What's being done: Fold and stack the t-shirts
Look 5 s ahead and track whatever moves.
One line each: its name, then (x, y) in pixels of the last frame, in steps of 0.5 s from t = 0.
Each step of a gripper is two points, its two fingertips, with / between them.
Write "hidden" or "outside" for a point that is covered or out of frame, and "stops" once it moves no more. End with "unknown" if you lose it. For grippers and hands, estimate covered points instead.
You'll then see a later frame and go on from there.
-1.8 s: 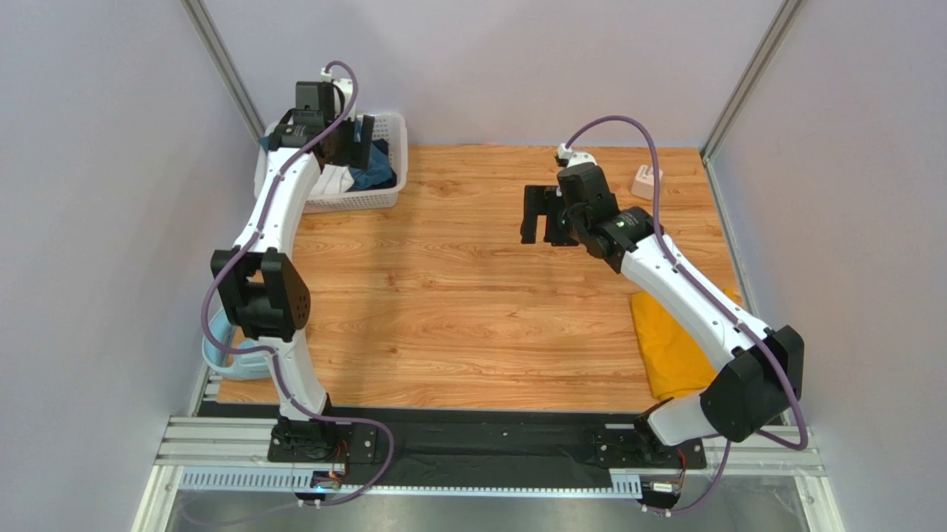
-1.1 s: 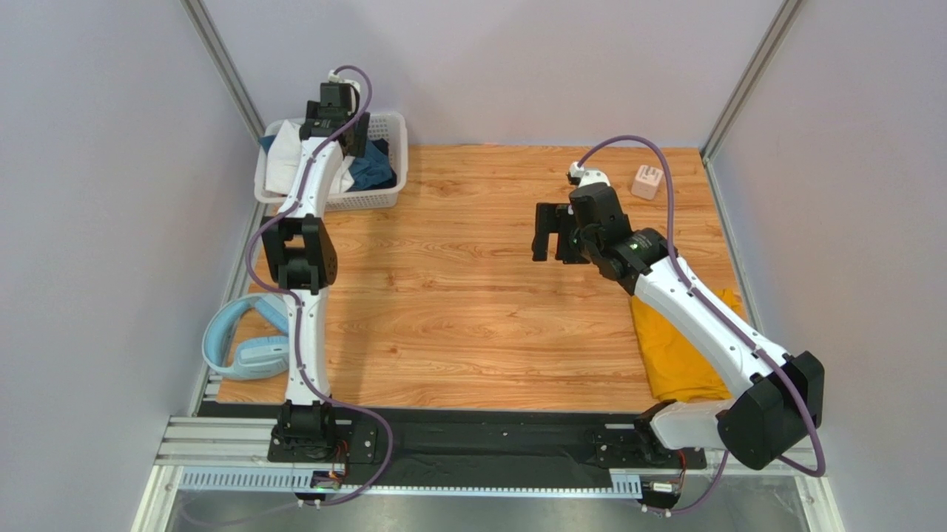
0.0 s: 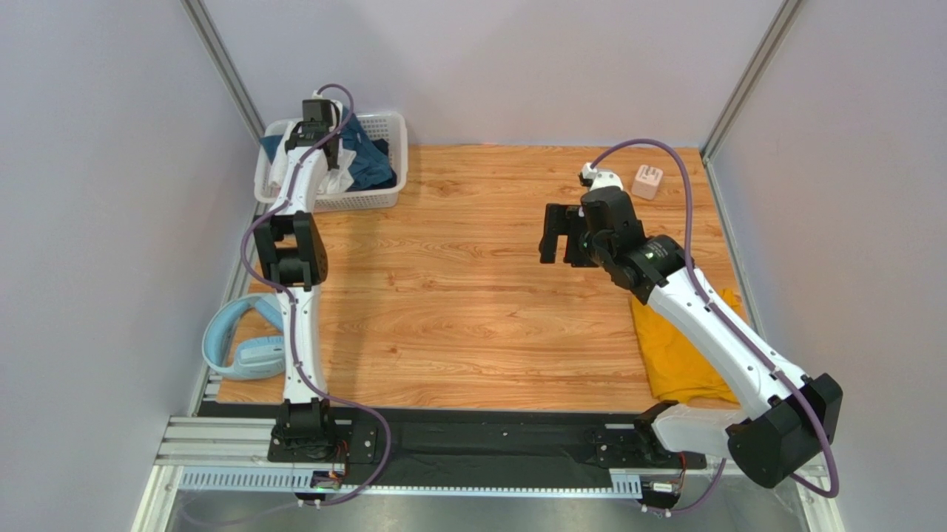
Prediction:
white t-shirt: (311, 166) (327, 160) (428, 234) (448, 308) (426, 334) (423, 330) (422, 329) (428, 322) (444, 325) (467, 345) (494, 356)
robot's left gripper: (320, 166)/(320, 166) (349, 148)/(349, 148) (419, 133)/(419, 133) (428, 290)/(428, 290) (397, 288)/(398, 289) (398, 287)/(399, 287) (398, 285)/(399, 286) (398, 283)/(400, 284) (399, 238)/(400, 240) (383, 312)/(405, 334) (445, 353)/(447, 393)
robot's right gripper: (541, 248)/(586, 248) (544, 252)/(587, 253) (566, 247)/(609, 250) (573, 248)/(618, 253) (538, 303)/(578, 302) (495, 362)/(528, 355) (482, 362)/(507, 359) (496, 360)/(496, 360) (536, 273)/(536, 273) (548, 306)/(548, 306) (563, 282)/(563, 282)

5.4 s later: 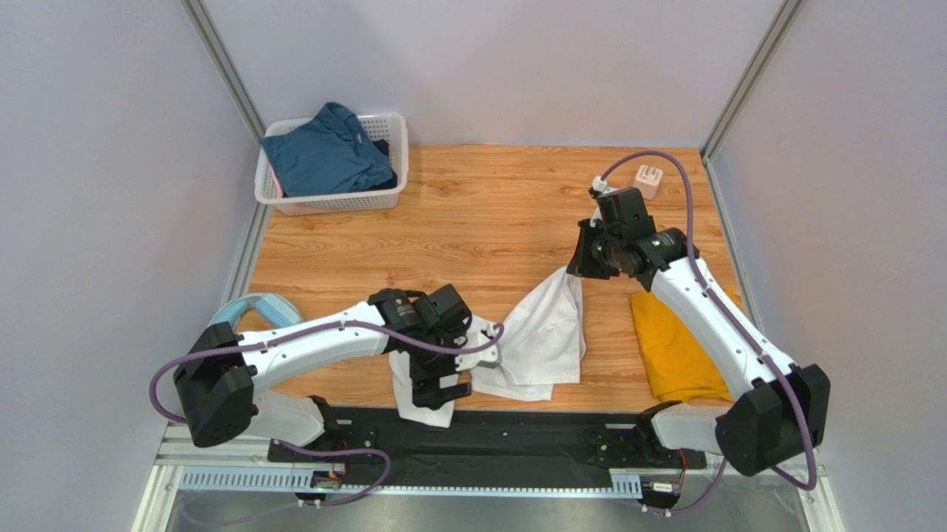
white t-shirt: (507, 352) (507, 338) (503, 340) (489, 302) (468, 242) (506, 330) (508, 339) (503, 300) stops
robot's left gripper: (436, 367)/(438, 408) (451, 383)/(448, 425) (458, 394)/(458, 408) (443, 367)/(443, 367) (343, 238)/(343, 238) (351, 310)/(351, 310) (374, 330)/(374, 330) (346, 255)/(373, 285) (384, 248)/(407, 277) (398, 247)/(421, 271) (392, 261)/(414, 284)
robot's right gripper: (572, 270)/(572, 270) (567, 249)/(567, 249) (563, 246)/(563, 246) (563, 244)/(563, 244) (600, 228)/(600, 228) (644, 255)/(644, 255) (590, 257)/(590, 257) (589, 233)/(589, 233) (585, 233)/(585, 233) (578, 235)/(607, 248) (567, 303)/(586, 312)

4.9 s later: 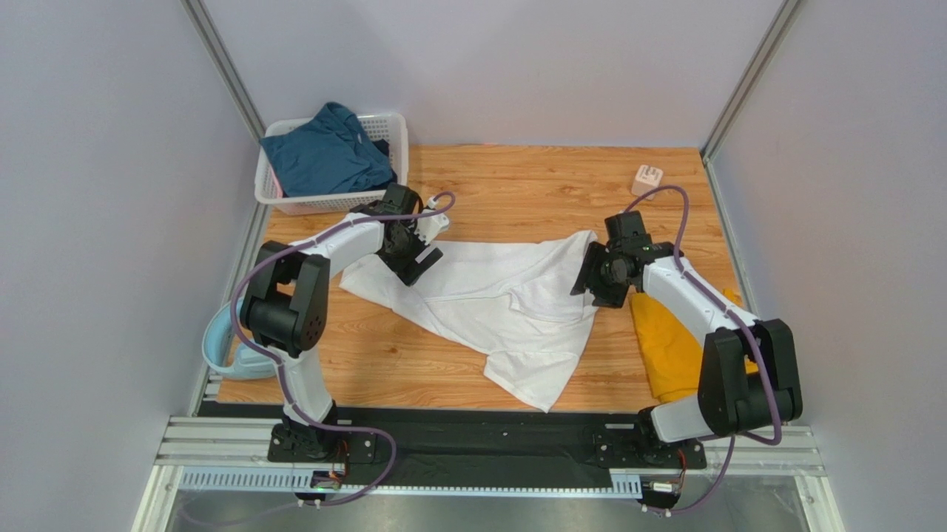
robot's left gripper: (392, 259)/(415, 282) (391, 258)/(414, 281) (372, 274)/(396, 298) (386, 260)/(389, 263) (383, 268)/(383, 268) (364, 268)/(364, 268) (369, 262)/(384, 272) (370, 261)/(384, 269) (371, 259)/(387, 267) (381, 263)/(381, 263) (353, 290)/(353, 290)
robot's right gripper: (572, 293)/(592, 302) (558, 305)/(575, 312) (557, 314)/(573, 321) (559, 311)/(571, 316) stops

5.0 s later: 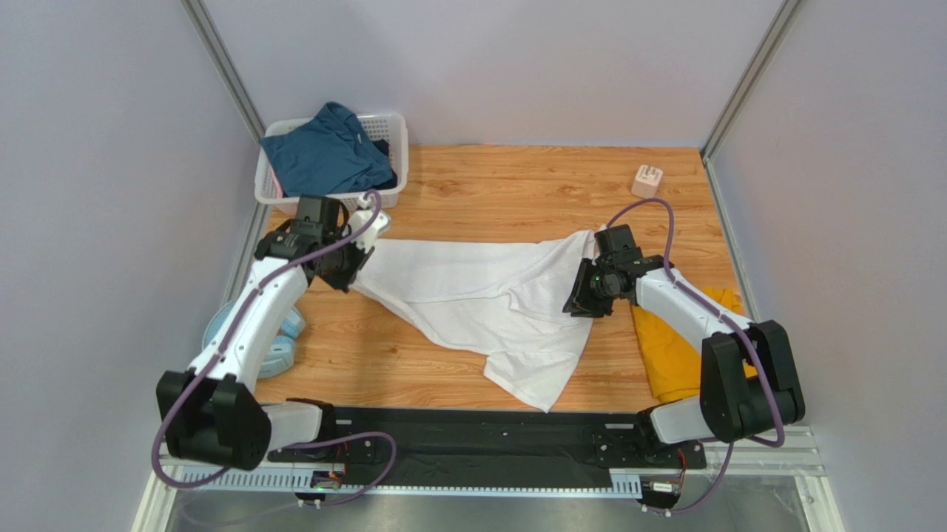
white t-shirt: (499, 300) (483, 309) stops
robot's left gripper: (353, 281)/(353, 281) (334, 316)/(347, 330) (348, 316)/(362, 327) (354, 297)/(368, 307) (363, 301)/(363, 301) stops
robot's right gripper: (565, 310)/(571, 313) (566, 309)/(576, 313) (568, 309)/(578, 313) (569, 313)/(578, 317) (569, 314)/(578, 318) (571, 317)/(594, 326) (568, 300)/(588, 308) (567, 305)/(585, 312) (567, 308)/(585, 315) (570, 316)/(582, 321) (576, 318)/(576, 318)

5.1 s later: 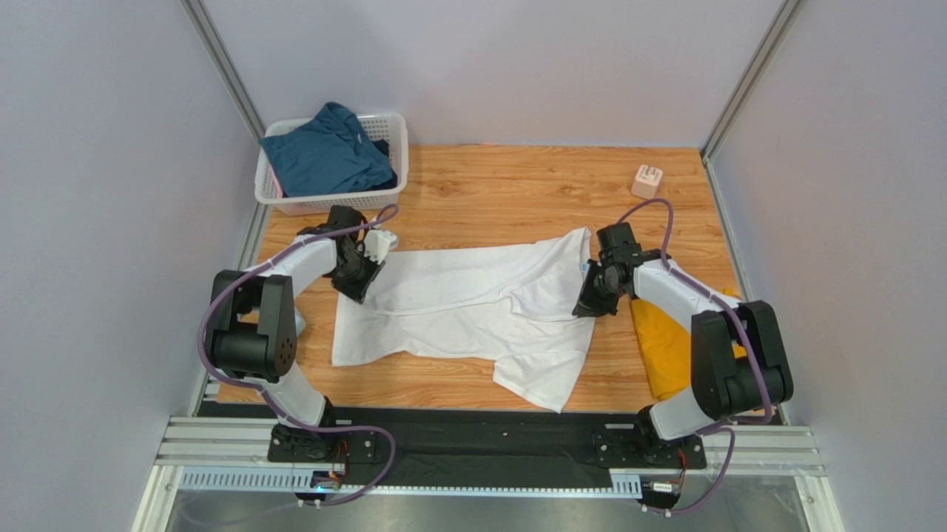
white t-shirt: (479, 309) (478, 310) (478, 312) (478, 313) (478, 313) (478, 313) (472, 309) (473, 307) (510, 352) (495, 355) (487, 313)
robot's left gripper: (362, 301)/(362, 301) (352, 250)/(352, 250) (357, 284)/(369, 290) (363, 260)/(377, 266) (368, 271)/(379, 275) (375, 275)/(375, 275) (358, 222)/(358, 222) (321, 235)/(321, 235) (262, 265)/(262, 265) (337, 263)/(337, 263) (352, 242)/(352, 242)
robot's right gripper: (576, 313)/(576, 313) (582, 256)/(582, 256) (580, 269)/(580, 269) (575, 284)/(575, 284) (574, 286)/(574, 286) (573, 287)/(573, 287) (578, 269)/(578, 269) (633, 248)/(633, 248) (740, 303)/(740, 303) (634, 223)/(634, 223) (611, 214)/(611, 214)

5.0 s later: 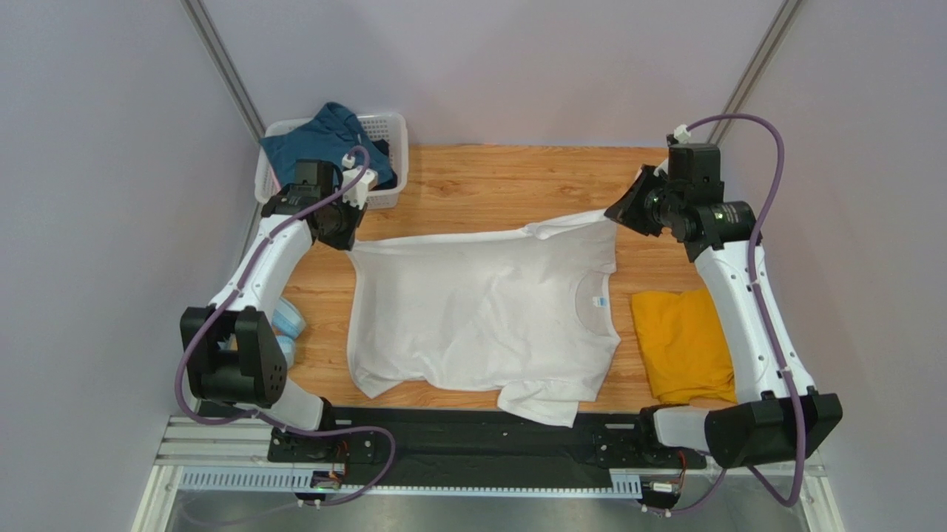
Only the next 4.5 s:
white t-shirt: (487, 312) (484, 329) stops
robot's left gripper: (352, 243)/(352, 243) (352, 290)/(352, 290) (336, 297)/(360, 310) (366, 274)/(381, 281) (363, 292)/(377, 298) (350, 291)/(366, 298) (351, 327)/(363, 338) (354, 331)/(359, 336) stops
robot's right gripper: (611, 214)/(611, 214) (602, 297)/(603, 298) (589, 299)/(609, 311) (572, 275)/(583, 282) (570, 270)/(577, 275) (568, 273)/(580, 279) (571, 319)/(584, 324) (572, 330)/(589, 336) (574, 363)/(592, 371) (584, 365)/(603, 373)

